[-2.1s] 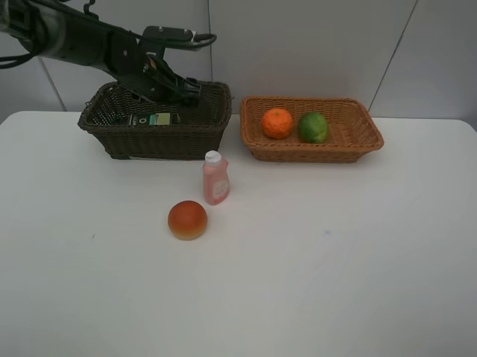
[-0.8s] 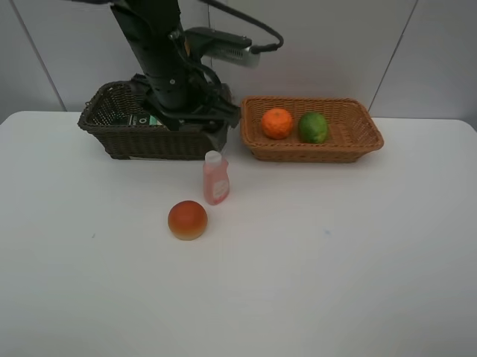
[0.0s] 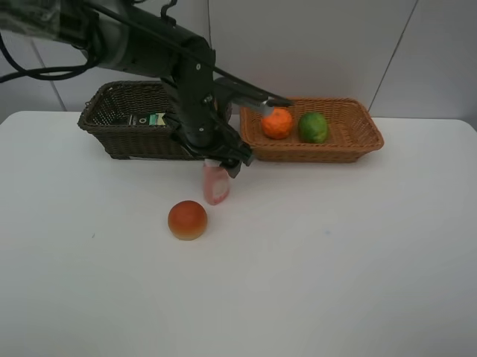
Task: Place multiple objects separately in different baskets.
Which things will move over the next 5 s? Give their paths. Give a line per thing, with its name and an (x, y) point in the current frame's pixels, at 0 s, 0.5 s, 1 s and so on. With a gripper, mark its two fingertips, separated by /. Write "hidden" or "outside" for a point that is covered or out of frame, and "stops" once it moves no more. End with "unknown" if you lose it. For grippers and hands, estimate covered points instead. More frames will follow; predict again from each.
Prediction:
pink bottle with white cap: (215, 178) (214, 177) (213, 176) (212, 176) (215, 167) (215, 125) (173, 74) (161, 78) (170, 102) (173, 107) (176, 110)
black robot gripper: (195, 157)/(234, 177) (200, 161)/(230, 178) (204, 166)/(225, 178) (205, 167)/(224, 178) (206, 158)/(228, 168) (200, 108)/(230, 117) (158, 61)/(184, 66) (147, 71)/(170, 75) (158, 94)/(180, 98) (155, 95)/(182, 100) (148, 90)/(184, 96)

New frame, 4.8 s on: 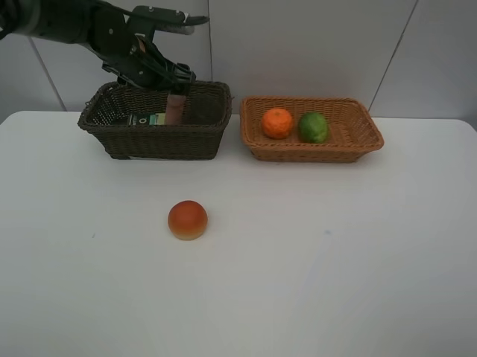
round brown bread bun: (187, 220) (187, 220) (187, 220) (187, 220) (187, 220) (187, 220) (187, 220) (187, 221) (187, 221) (187, 221) (203, 180)
black robot gripper: (148, 89)/(184, 95) (148, 94)/(183, 97) (166, 146)/(203, 173) (174, 181)/(199, 204) (175, 194)/(200, 217) (176, 202)/(200, 225) (176, 205)/(200, 229) (175, 215)/(197, 239) (176, 218)/(196, 240) (177, 218)/(195, 239) (186, 171)/(218, 193)

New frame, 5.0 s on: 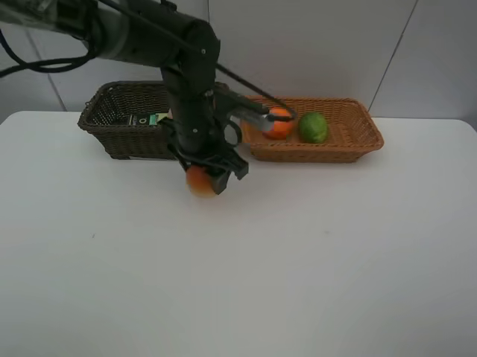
round brown bread bun: (203, 180) (254, 127) (287, 97) (280, 115) (272, 130) (267, 135) stops
black robot gripper: (186, 171)/(218, 193) (236, 121)/(270, 135) (268, 93)/(303, 102) (262, 110)/(298, 120) (256, 124)/(296, 135) (254, 112)/(301, 125) (231, 87)/(277, 97) (132, 78)/(186, 84) outside outside outside

